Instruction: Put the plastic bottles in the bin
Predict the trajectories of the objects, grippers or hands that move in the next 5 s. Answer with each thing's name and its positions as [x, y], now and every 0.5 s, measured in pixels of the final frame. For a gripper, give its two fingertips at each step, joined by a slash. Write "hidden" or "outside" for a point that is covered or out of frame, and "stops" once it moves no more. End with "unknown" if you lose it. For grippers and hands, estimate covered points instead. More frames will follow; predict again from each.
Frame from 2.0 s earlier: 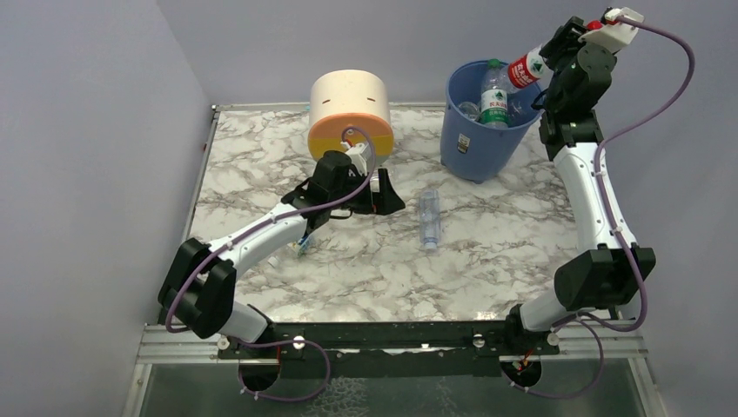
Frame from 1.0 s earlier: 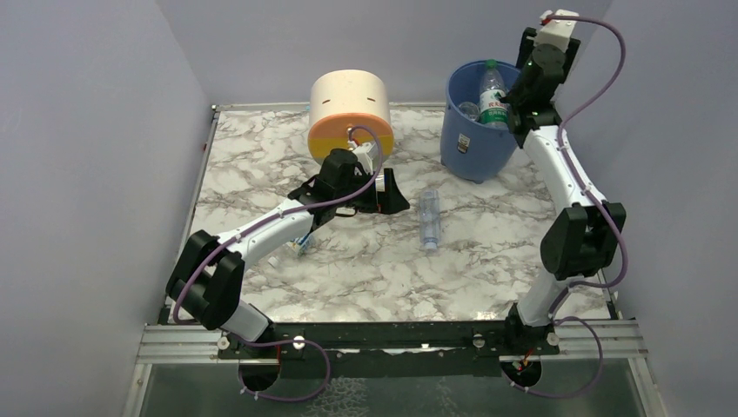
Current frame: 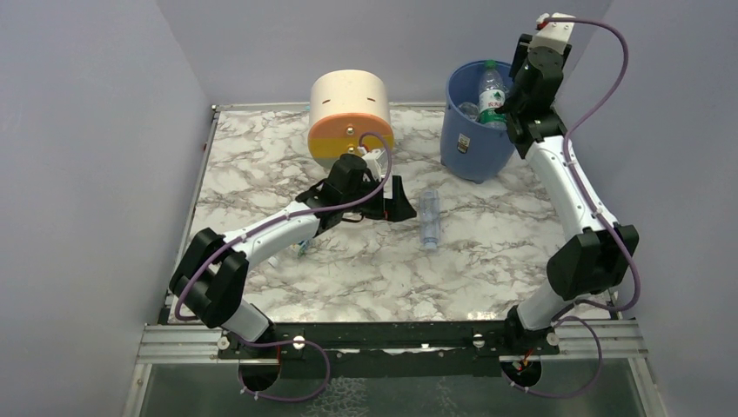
small blue-tinted bottle: [429, 219] [429, 219] [429, 219] [429, 219] [431, 219] [431, 219] [430, 219] [427, 219] [421, 220] [412, 219] [408, 212]
robot's left gripper: [392, 209]/[416, 213] [392, 211]/[416, 215] [391, 214]/[416, 219] [395, 220]/[421, 224] [409, 230]/[435, 235] [415, 230]/[443, 233] [420, 224]/[448, 228] [423, 226]/[442, 229] [413, 229]/[431, 233] [401, 225]/[419, 231] [399, 221]/[415, 230]
robot's right gripper: [532, 52]/[552, 57] [520, 90]/[538, 95] [506, 86]/[537, 97] [508, 60]/[547, 71] [501, 75]/[539, 84] [479, 116]/[513, 122] [471, 127]/[503, 132] [467, 137]/[497, 141] [460, 141]/[489, 144] [433, 159]/[459, 160] [412, 166]/[432, 168]

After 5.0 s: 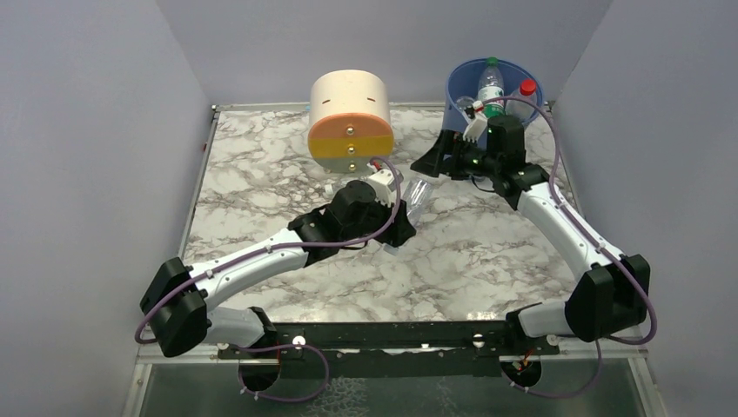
small blue-tinted bottle: [408, 212] [405, 205] [403, 202] [402, 200] [405, 189] [415, 149] [426, 110] [460, 73] [472, 70] [469, 86] [465, 88]
robot's left gripper: [399, 221]/[415, 230] [395, 215]/[411, 224] [391, 209]/[407, 216] [391, 207]/[409, 216] [386, 202]/[409, 211] [378, 185]/[405, 197] [369, 181]/[398, 193] [364, 183]/[394, 194] stops
robot's right gripper: [412, 166]/[432, 168] [397, 172]/[416, 173] [394, 177]/[411, 177] [396, 177]/[409, 177] [396, 166]/[408, 165] [400, 137]/[415, 135] [423, 78]/[442, 77] [477, 35]/[500, 38] [484, 34]/[506, 37] [476, 45]/[499, 47] [471, 42]/[504, 45]

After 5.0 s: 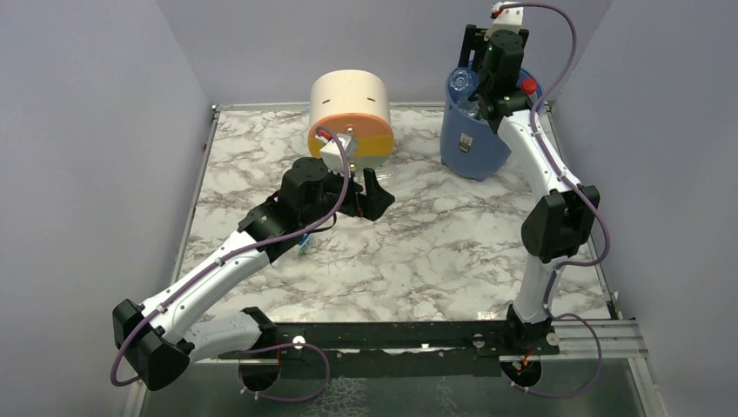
robot's left gripper: [364, 187]/[393, 197] [364, 193]/[393, 202] [365, 194]/[394, 202] [353, 190]/[383, 196] [348, 187]/[378, 191] [348, 180]/[378, 183] [349, 182]/[378, 185] [351, 192]/[379, 195] [357, 189]/[386, 193] [354, 180]/[384, 184] [356, 171]/[385, 174]
robot's right gripper: [471, 43]/[504, 45] [472, 29]/[511, 33] [452, 72]/[487, 74] [441, 106]/[472, 106] [438, 116]/[468, 116] [437, 118]/[467, 118] [435, 119]/[465, 118] [433, 121]/[462, 120] [432, 128]/[461, 127] [431, 131]/[460, 130] [430, 135]/[459, 134]

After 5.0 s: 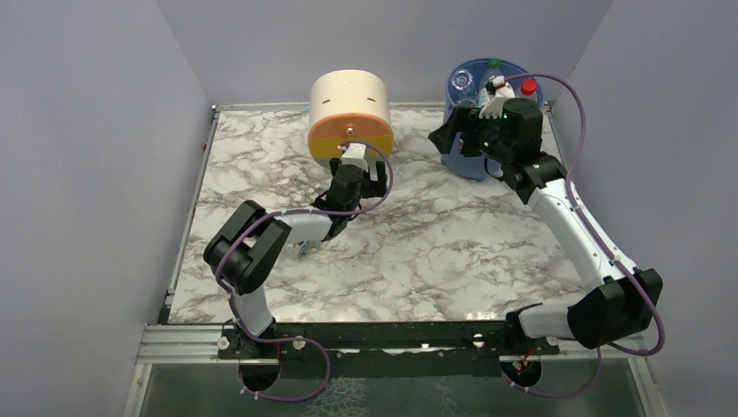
clear bottle with white cap: [362, 191] [367, 199] [371, 208] [381, 226] [407, 284] [431, 335] [385, 326] [368, 309] [356, 303] [344, 313] [332, 324]
robot's left gripper: [356, 171]/[385, 174] [358, 163]/[388, 166] [358, 167]/[388, 169] [353, 188]/[382, 189] [354, 189]/[384, 191] [352, 192]/[383, 195] [348, 197]/[378, 201] [339, 212]/[370, 215] [338, 212]/[369, 215] [329, 212]/[361, 214] [320, 194]/[350, 194]
robot's right gripper: [430, 135]/[459, 134] [427, 138]/[455, 137] [427, 138]/[455, 137] [428, 139]/[456, 138] [390, 250]/[413, 243] [436, 347]/[458, 342] [421, 348]/[446, 342] [391, 324]/[416, 316] [378, 295]/[405, 288] [356, 287]/[381, 279] [327, 324]/[347, 304]

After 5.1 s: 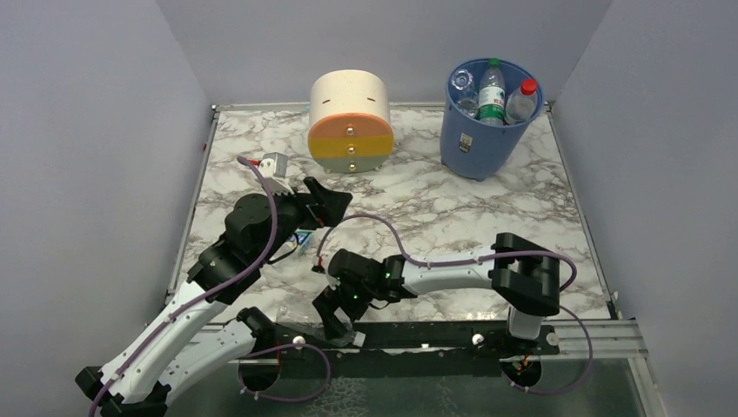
clear bottle with white cap: [330, 326] [333, 321] [331, 317] [336, 311] [365, 287] [391, 267] [398, 243] [404, 219] [420, 164] [445, 90] [477, 56]
robot's left gripper: [322, 195]/[351, 195] [326, 200]/[355, 199] [330, 200]/[359, 200] [332, 197]/[361, 197] [337, 193]/[366, 193] [344, 192]/[374, 192] [347, 191]/[376, 192] [346, 192]/[375, 192] [345, 191]/[374, 190] [348, 198]/[376, 198] [348, 198]/[376, 198]
robot's right gripper: [327, 334]/[345, 311] [325, 331]/[341, 306] [320, 322]/[332, 303] [322, 319]/[334, 302] [350, 296]/[364, 283] [371, 276]/[387, 266] [375, 267]/[391, 258] [384, 245]/[401, 238] [407, 163]/[426, 159] [433, 93]/[453, 94] [470, 44]/[490, 47]

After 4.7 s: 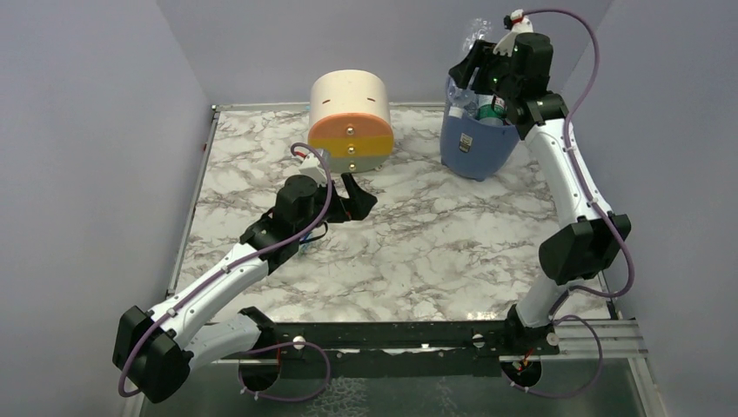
clear bottle with white cap: [468, 66] [484, 49] [488, 50] [487, 59] [487, 64] [487, 67] [486, 69] [484, 71] [485, 76] [485, 81] [484, 83]
robot's right gripper: [451, 70]/[471, 72] [472, 42]/[493, 44] [474, 50]/[495, 49] [474, 64]/[495, 64] [475, 69]/[496, 68] [476, 72]/[497, 71] [475, 73]/[497, 72] [472, 71]/[499, 71] [473, 65]/[502, 65] [479, 49]/[511, 51] [476, 51]/[507, 53]

